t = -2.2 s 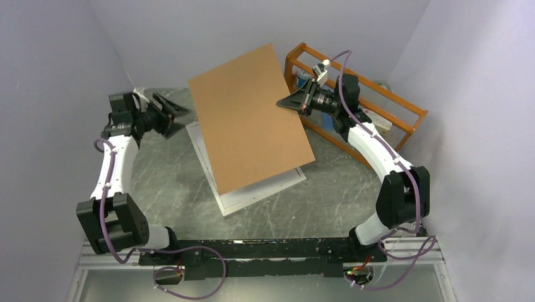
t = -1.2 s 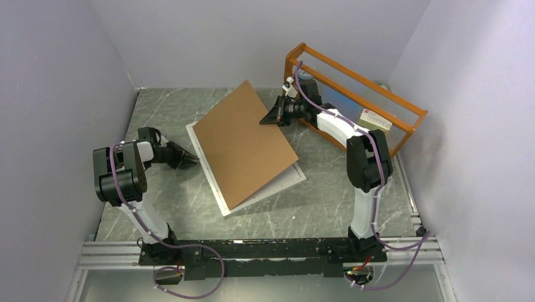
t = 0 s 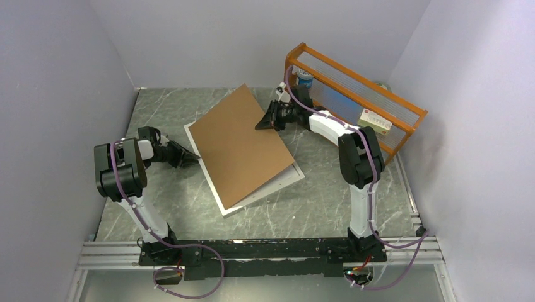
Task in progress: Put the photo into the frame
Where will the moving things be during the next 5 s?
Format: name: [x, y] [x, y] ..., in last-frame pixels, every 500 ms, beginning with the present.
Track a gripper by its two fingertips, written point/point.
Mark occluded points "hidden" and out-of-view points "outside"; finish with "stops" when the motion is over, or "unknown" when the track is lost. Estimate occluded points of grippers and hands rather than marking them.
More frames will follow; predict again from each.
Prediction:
brown backing board: [239, 145] [240, 148] [241, 152] [240, 152] [240, 153] [240, 153] [240, 154] stops
robot's left gripper: [198, 160]/[199, 157] [196, 160]/[197, 156] [195, 160]/[197, 156] [196, 160]/[198, 156] [196, 161]/[198, 157] [196, 161]/[198, 156] [195, 162]/[200, 151] [194, 163]/[200, 151] [171, 143]/[185, 130] [186, 121]/[196, 112] [193, 128]/[200, 122]
robot's right gripper: [255, 128]/[256, 129] [249, 134]/[263, 137] [257, 141]/[274, 141] [261, 142]/[273, 142] [263, 137]/[272, 136] [261, 138]/[272, 135] [261, 138]/[278, 134] [265, 144]/[282, 142] [273, 155]/[289, 154] [281, 155]/[300, 159] [285, 179]/[302, 186]

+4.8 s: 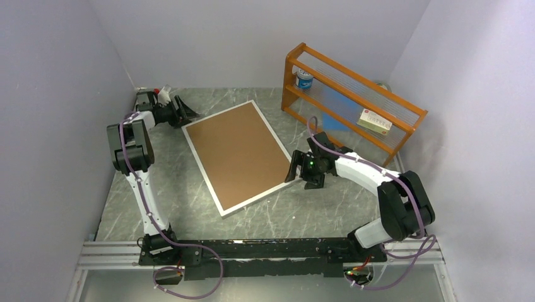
brown backing board: [240, 154] [243, 164] [250, 170] [254, 174] stops
white picture frame: [240, 154] [243, 164] [250, 170] [254, 174] stops
robot's left gripper: [192, 122]/[199, 116] [189, 143]/[197, 137] [190, 170]/[200, 164] [184, 156]/[197, 150] [193, 161]/[204, 157] [196, 162]/[207, 158] [198, 164]/[210, 161] [191, 151]/[204, 148] [197, 153]/[208, 151] stops
robot's right gripper: [286, 180]/[304, 186] [287, 175]/[304, 183] [298, 163]/[315, 168] [299, 159]/[318, 165] [302, 174]/[320, 180] [299, 173]/[316, 180] [296, 172]/[313, 180] stops

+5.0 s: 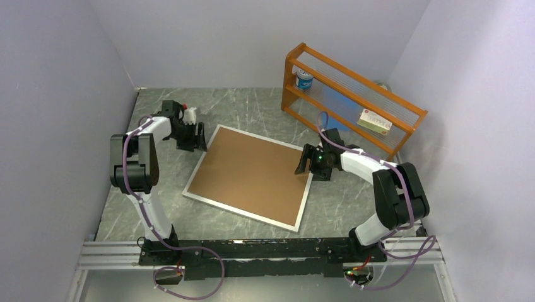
robot's left gripper: [195, 151]/[208, 151] [194, 153]/[210, 155] [197, 158]/[212, 159] [182, 158]/[199, 150] [186, 196]/[201, 182] [196, 198]/[209, 183] [197, 186]/[208, 171] [203, 151]/[209, 142] [197, 158]/[208, 145] [210, 184]/[214, 178] [213, 185]/[214, 184]
robot's right gripper: [295, 173]/[311, 179] [296, 173]/[313, 178] [296, 169]/[314, 174] [293, 147]/[311, 151] [285, 147]/[297, 147] [278, 138]/[296, 138] [277, 144]/[295, 144] [287, 164]/[302, 165] [265, 141]/[276, 141] [220, 192]/[220, 192] [219, 207]/[219, 207]

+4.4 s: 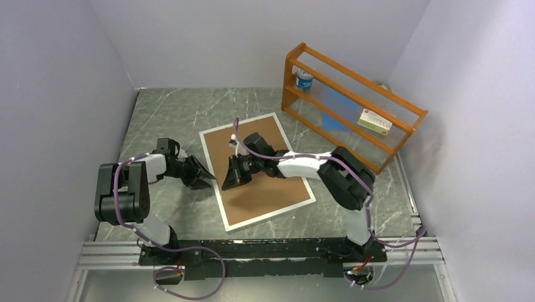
robot's left gripper: [210, 185]/[215, 178] [213, 185]/[214, 184] [215, 185]/[215, 184] [215, 185]/[216, 185] [216, 185]/[216, 185] [215, 186]/[217, 184] [204, 166]/[211, 159] [209, 175]/[213, 170] stops
robot's right gripper: [222, 188]/[223, 188] [218, 206]/[218, 206] [223, 202]/[223, 202] [225, 202]/[226, 203] [225, 197]/[231, 199] [233, 190]/[239, 190] [228, 170]/[232, 171] [213, 175]/[216, 175] [214, 178]/[215, 178] [220, 176]/[220, 176] [214, 174]/[214, 174]

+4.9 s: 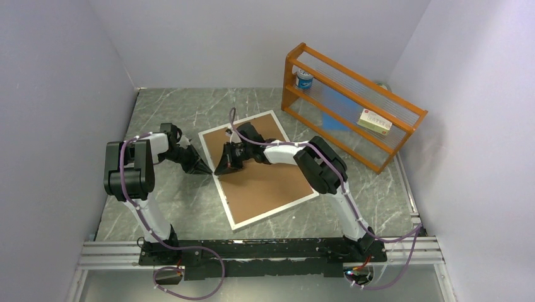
robot's left gripper: [211, 173]/[211, 172] [211, 173]/[211, 172] [211, 173]/[211, 172] [210, 173]/[211, 172] [208, 172]/[209, 171] [195, 148]/[200, 141] [203, 150]/[206, 147] stops
robot's right gripper: [215, 174]/[215, 174] [217, 179]/[217, 179] [217, 178]/[219, 178] [217, 174]/[222, 175] [223, 171]/[225, 171] [210, 154]/[211, 154] [208, 158]/[209, 159] [209, 157]/[210, 157] [210, 156]/[212, 157] [213, 157]/[214, 158] [214, 155]/[217, 155]

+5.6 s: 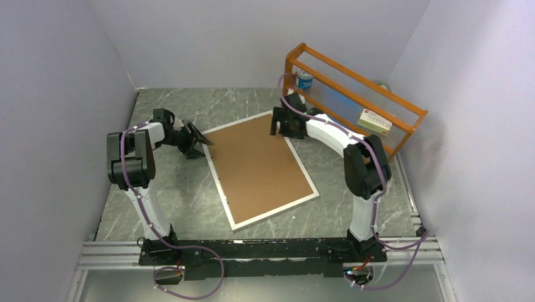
brown backing board: [255, 165] [255, 165] [247, 167] [226, 168] [226, 169] [226, 169] [226, 169] [236, 170] [243, 171] stops
white picture frame: [255, 165] [255, 165] [247, 167] [226, 168] [226, 169] [226, 169] [226, 169] [236, 170] [243, 171] stops
robot's left gripper: [204, 155]/[212, 144] [206, 160]/[213, 150] [203, 152]/[210, 141] [192, 139]/[201, 129] [157, 160]/[168, 146] [167, 199]/[178, 182] [168, 205]/[177, 189] [177, 197]/[185, 184] [181, 173]/[185, 167] [186, 172]/[187, 171] [187, 172]/[187, 172]
robot's right gripper: [272, 135]/[290, 137] [282, 155]/[302, 158] [274, 168]/[290, 170] [249, 188]/[267, 185] [249, 127]/[268, 127] [252, 127]/[270, 126] [251, 130]/[268, 130] [266, 139]/[283, 141] [280, 155]/[299, 156] [207, 161]/[215, 159] [194, 182]/[196, 182]

